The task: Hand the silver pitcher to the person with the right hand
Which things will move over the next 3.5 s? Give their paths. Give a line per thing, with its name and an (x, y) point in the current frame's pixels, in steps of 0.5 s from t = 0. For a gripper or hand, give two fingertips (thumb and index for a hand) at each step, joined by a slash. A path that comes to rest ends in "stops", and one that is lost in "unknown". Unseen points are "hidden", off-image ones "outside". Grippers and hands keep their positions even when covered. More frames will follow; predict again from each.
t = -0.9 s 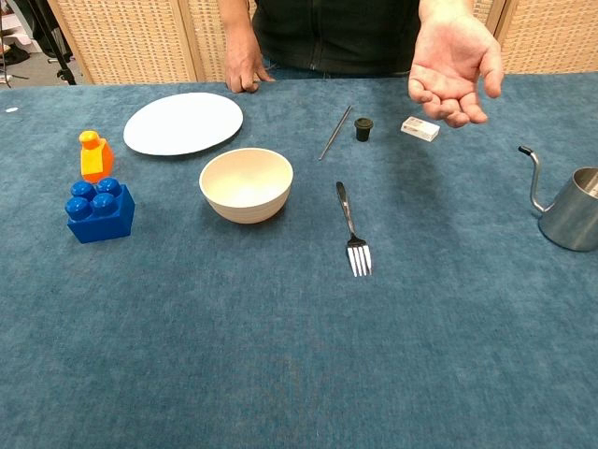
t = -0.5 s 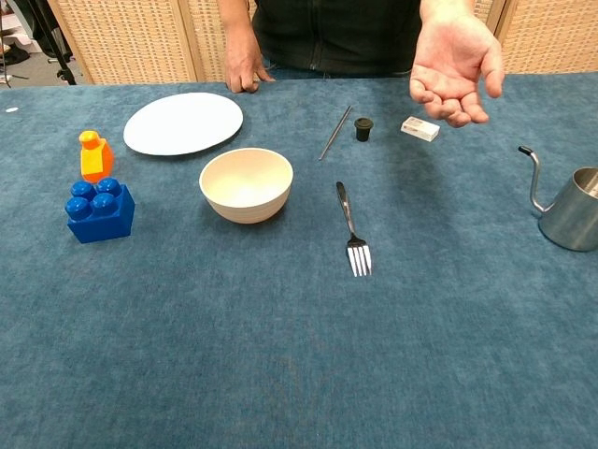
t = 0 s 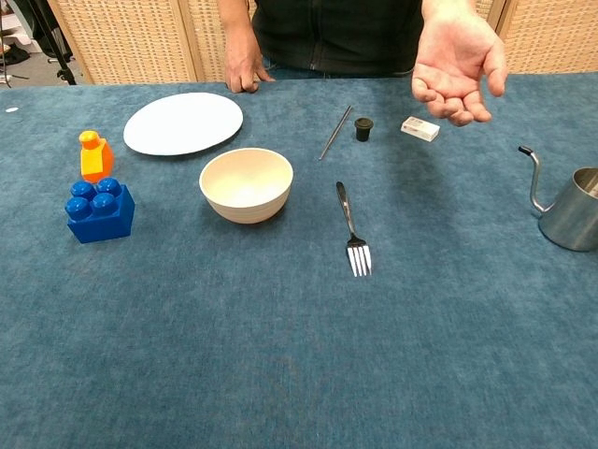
silver gooseneck pitcher: (577, 208) (578, 209) (587, 177) (596, 140) hidden (497, 19) (469, 36) (462, 54)
black robot gripper: outside (593, 218)/(582, 173) outside outside outside (520, 8)/(509, 0) (481, 35)/(479, 11) (518, 10)/(512, 0)
human hand on the right: (498, 93)/(487, 119) (497, 93)/(486, 119) (497, 94)/(486, 119) (500, 94)/(489, 119) (501, 91)/(491, 116) (500, 85)/(489, 111) (503, 74)/(491, 95) (488, 91)/(473, 111)

